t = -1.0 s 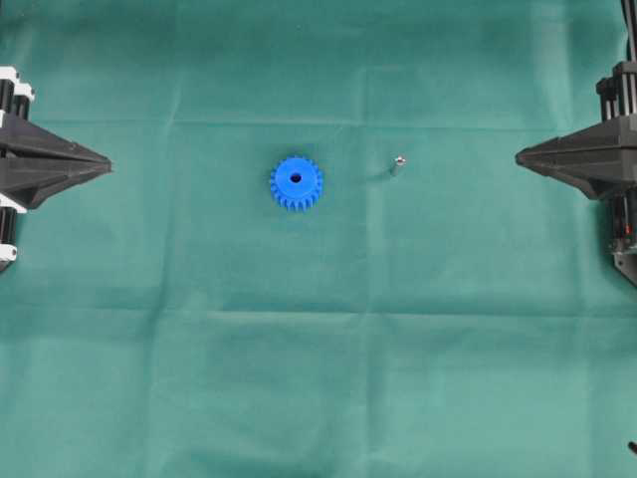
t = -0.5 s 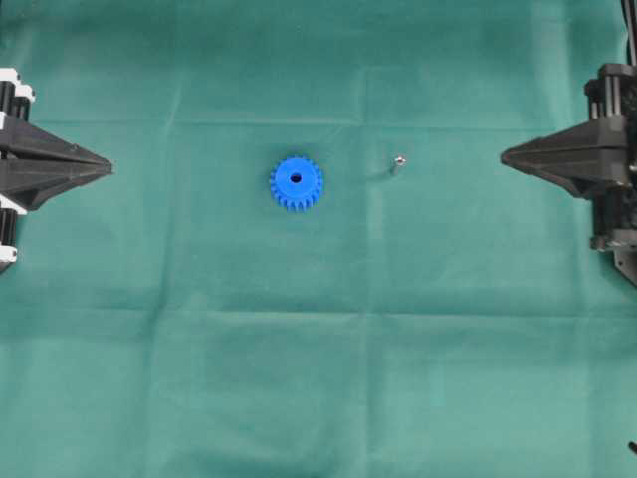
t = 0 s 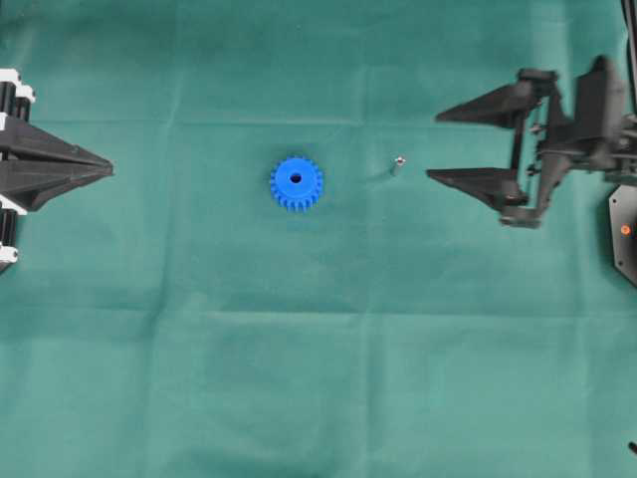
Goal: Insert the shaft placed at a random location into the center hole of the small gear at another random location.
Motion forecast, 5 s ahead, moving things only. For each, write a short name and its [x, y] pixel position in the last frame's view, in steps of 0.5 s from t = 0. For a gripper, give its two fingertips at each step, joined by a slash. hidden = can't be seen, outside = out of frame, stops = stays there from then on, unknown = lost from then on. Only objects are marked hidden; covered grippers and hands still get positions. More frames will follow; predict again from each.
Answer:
small metal shaft: [398, 165] [398, 165] [398, 165] [398, 164] [398, 158] [394, 154] [371, 157] [333, 162] [295, 167] stops
robot's right gripper: [425, 174]/[434, 117] [388, 184]/[399, 136] [386, 179]/[397, 139] [390, 162]/[392, 155] [389, 154]/[391, 146] [391, 150]/[393, 143] [349, 162]/[350, 154] [287, 168]/[288, 160] [282, 167]/[283, 159] stops

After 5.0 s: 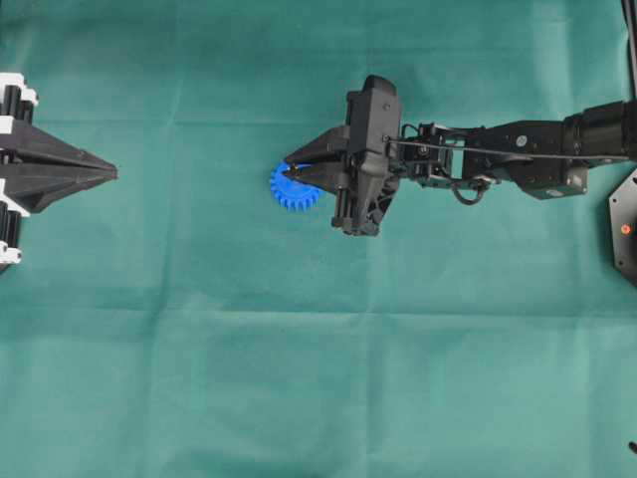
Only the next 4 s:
robot's right gripper: [281, 171]/[282, 163] [279, 165]/[280, 157] [279, 168]/[280, 160] [278, 168]/[279, 159] [279, 164]/[280, 156] [282, 171]/[282, 163] [284, 178]/[285, 170] [282, 179]/[283, 171] [279, 196]/[287, 149]

